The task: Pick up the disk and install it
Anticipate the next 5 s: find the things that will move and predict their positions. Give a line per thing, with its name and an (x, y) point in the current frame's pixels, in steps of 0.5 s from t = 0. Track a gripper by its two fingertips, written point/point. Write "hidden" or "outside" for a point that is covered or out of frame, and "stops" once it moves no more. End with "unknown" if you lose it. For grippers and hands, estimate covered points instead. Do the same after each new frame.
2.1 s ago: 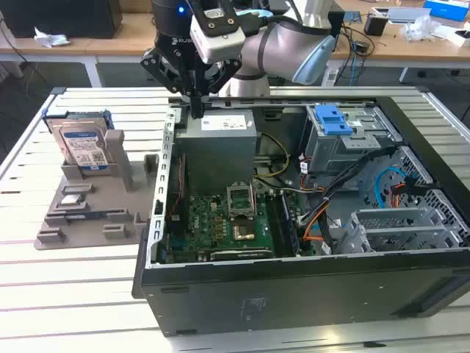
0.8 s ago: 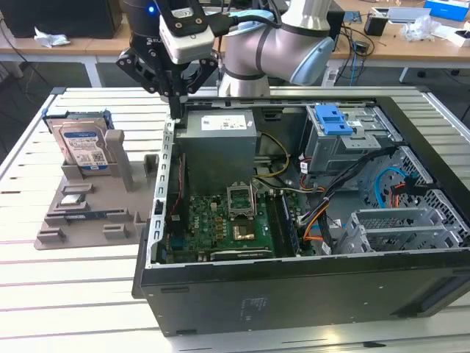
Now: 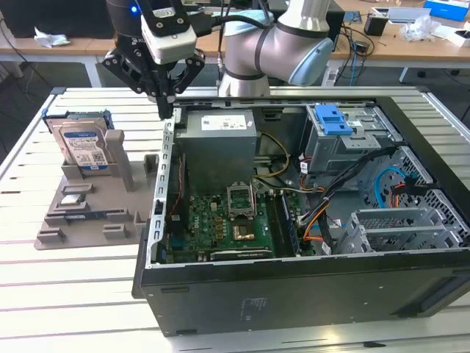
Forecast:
gripper: (167, 115)/(167, 115) (161, 115)/(161, 115) (155, 115)/(155, 115) (147, 116)/(146, 116) (136, 116)/(136, 116) (124, 116)/(124, 116) (114, 117)/(113, 117) (104, 117)/(104, 117) (95, 117)/(94, 117) (84, 116)/(84, 116) (76, 114)/(75, 114)

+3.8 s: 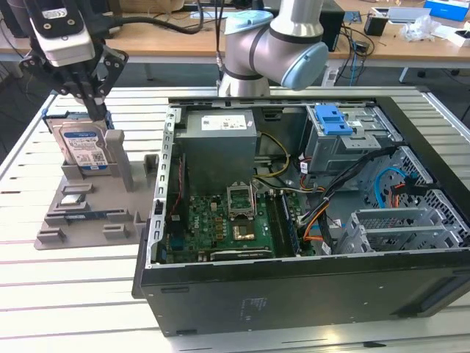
gripper: (99, 117)/(99, 117) (89, 117)/(89, 116) (79, 115)/(79, 115) (71, 114)/(70, 114) (61, 113)/(60, 113) (50, 113)/(50, 113) stops

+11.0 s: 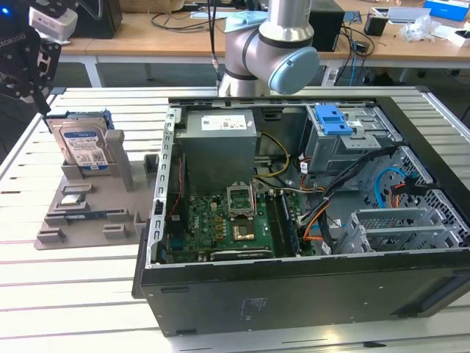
gripper: (43, 112)/(43, 112) (43, 112)/(43, 112) (43, 112)/(43, 112) (42, 112)/(42, 112) (42, 112)/(41, 112) (41, 113)/(41, 113) (41, 113)/(41, 113) (41, 113)/(40, 113) (44, 108)/(37, 118) (46, 104)/(37, 118) (50, 101)/(41, 115)

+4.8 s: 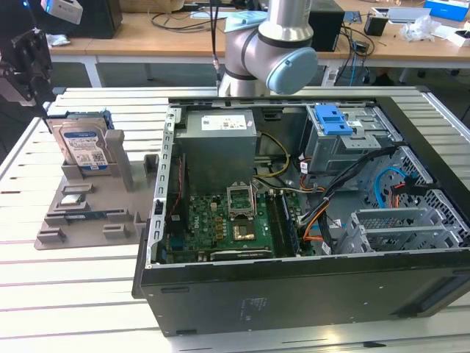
gripper: (49, 102)/(40, 116) (52, 99)/(44, 113) (57, 94)/(50, 107) (61, 91)/(54, 104) (63, 99)/(56, 111) (64, 106)/(58, 119) (67, 112)/(61, 125) (70, 119)/(64, 132) (73, 125)/(67, 138) stops

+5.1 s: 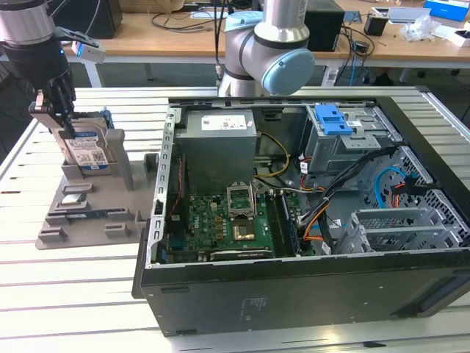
hard disk in blue caddy: (84, 142) (84, 142) (84, 142) (84, 142) (83, 138) (81, 133) (80, 131) (77, 125) (75, 120) (73, 115) (71, 110)
gripper: (73, 128)/(69, 138) (72, 128)/(69, 138) (72, 128)/(69, 138) (73, 128)/(69, 138) (70, 123)/(66, 132) (68, 119)/(64, 128) (67, 116)/(63, 125) (64, 109)/(60, 119) (61, 103)/(57, 113) (59, 99)/(55, 108) (57, 93)/(52, 102)

